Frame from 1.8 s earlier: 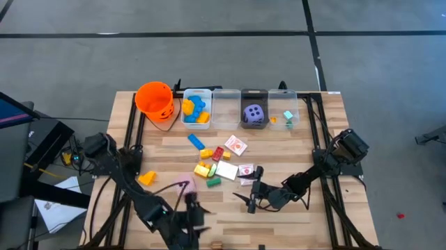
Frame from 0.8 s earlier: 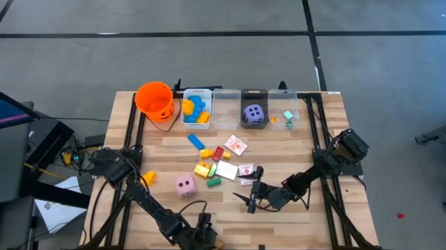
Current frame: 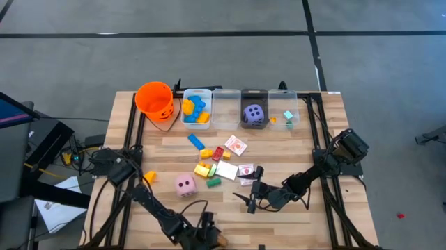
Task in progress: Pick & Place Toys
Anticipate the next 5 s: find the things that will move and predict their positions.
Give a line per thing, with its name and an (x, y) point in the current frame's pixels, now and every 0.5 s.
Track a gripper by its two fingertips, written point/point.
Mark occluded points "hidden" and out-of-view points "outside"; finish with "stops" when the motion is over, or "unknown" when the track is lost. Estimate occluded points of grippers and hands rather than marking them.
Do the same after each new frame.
robot's left gripper: (221, 230)/(220, 242) (223, 228)/(223, 237) (227, 228)/(227, 228) (229, 222)/(229, 224) (233, 211)/(233, 215) (228, 204)/(228, 209) (227, 203)/(227, 207) (223, 202)/(223, 207) stops
robot's right gripper: (233, 193)/(237, 177) (233, 193)/(237, 177) (233, 193)/(237, 177) (235, 190)/(240, 175) (239, 200)/(242, 184) outside/(255, 233) outside outside/(250, 248) outside/(250, 247) outside/(250, 248) outside/(253, 244)

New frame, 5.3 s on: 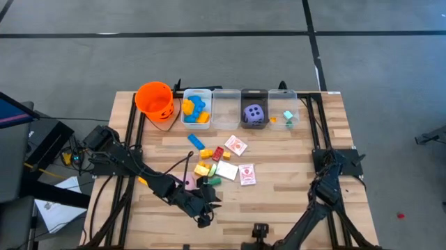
robot's left gripper: (220, 202)/(221, 206) (221, 202)/(221, 206) (220, 202)/(221, 206) (220, 203)/(221, 207) (220, 202)/(221, 206) (218, 188)/(218, 192) (211, 152)/(212, 156) (212, 145)/(213, 148) (212, 140)/(214, 144) (220, 138)/(224, 146) (205, 146)/(212, 157)
robot's right gripper: outside/(252, 237) (241, 242)/(241, 226) (240, 239)/(239, 224) (241, 239)/(241, 228) (246, 234)/(246, 226) (257, 181)/(260, 173) (287, 117)/(293, 114) (286, 109)/(293, 107) (271, 115)/(282, 106) (259, 146)/(264, 130) (253, 151)/(257, 135)

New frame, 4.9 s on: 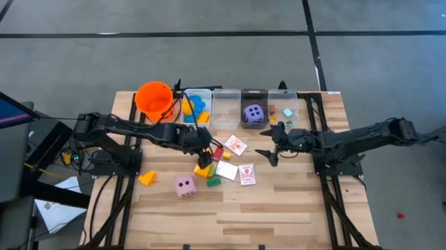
yellow stepped toy brick: (206, 153) (206, 153) (207, 153) (207, 153) (210, 134) (196, 99) hidden hidden hidden (205, 102) (205, 102)
robot's left gripper: (205, 145)/(212, 156) (204, 143)/(210, 155) (203, 148)/(207, 160) (203, 150)/(205, 159) (209, 140)/(211, 145) (190, 96)/(195, 100) (188, 92)/(198, 101) (211, 109)/(217, 122) (221, 128)/(222, 143) (229, 144)/(231, 158) (237, 139)/(240, 154)
robot's right gripper: (255, 150)/(259, 134) (250, 156)/(254, 140) (249, 156)/(254, 141) (249, 156)/(253, 141) (248, 156)/(252, 140) (246, 155)/(251, 139) (246, 156)/(251, 140) (246, 156)/(251, 141) (246, 156)/(251, 141) (245, 162)/(249, 146) (245, 162)/(248, 147)

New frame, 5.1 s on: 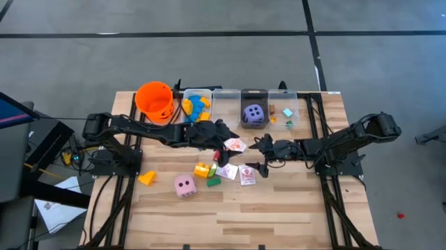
robot's left gripper: (239, 138)/(242, 153) (246, 132)/(249, 147) (247, 131)/(250, 146) (247, 131)/(250, 146) (250, 122)/(252, 138) (249, 124)/(252, 139) (234, 144)/(235, 157) (229, 152)/(229, 165) (225, 144)/(226, 157) (225, 149)/(226, 162) (226, 152)/(226, 163)
robot's right gripper: (245, 164)/(248, 148) (245, 165)/(248, 149) (244, 164)/(247, 149) (245, 160)/(250, 144) (245, 154)/(251, 139) (246, 159)/(250, 142) stops

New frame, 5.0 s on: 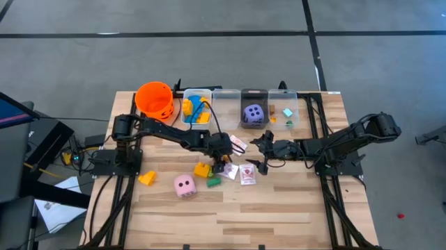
small yellow cube: (225, 157) (226, 156) (236, 147) (222, 120) (216, 112) (223, 130) (232, 147) (237, 149) (240, 149) (244, 148) (245, 148)
robot's left gripper: (226, 152)/(226, 163) (227, 155)/(228, 159) (235, 145)/(236, 149) (224, 117)/(226, 121) (212, 110)/(214, 114) (224, 133)/(224, 138) (232, 145)/(231, 148) (239, 143)/(239, 147) (243, 145)/(243, 149) stops

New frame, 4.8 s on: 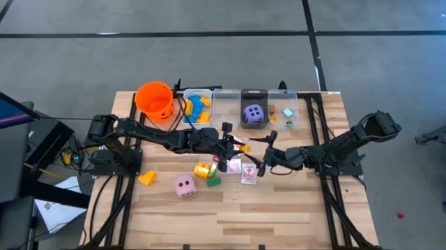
small yellow cube: (245, 148) (246, 148) (247, 149) (247, 149) (247, 149) (246, 149) (249, 144) (263, 125) hidden hidden (282, 115)
robot's left gripper: (245, 146)/(245, 151) (247, 147)/(246, 152) (247, 146)/(247, 151) (247, 147)/(247, 151) (247, 145)/(247, 150) (247, 145)/(247, 150) (248, 140)/(247, 151) (233, 127)/(235, 139) (231, 130)/(232, 140) (230, 132)/(231, 142) (222, 133)/(226, 144)
robot's right gripper: (244, 154)/(249, 139) (244, 155)/(248, 140) (244, 152)/(247, 143) (245, 151)/(247, 145) (245, 151)/(247, 145) (245, 151)/(247, 146) (246, 150)/(247, 145) (260, 128)/(264, 124) (276, 111)/(281, 109) (263, 124)/(271, 117) (249, 156)/(251, 144)

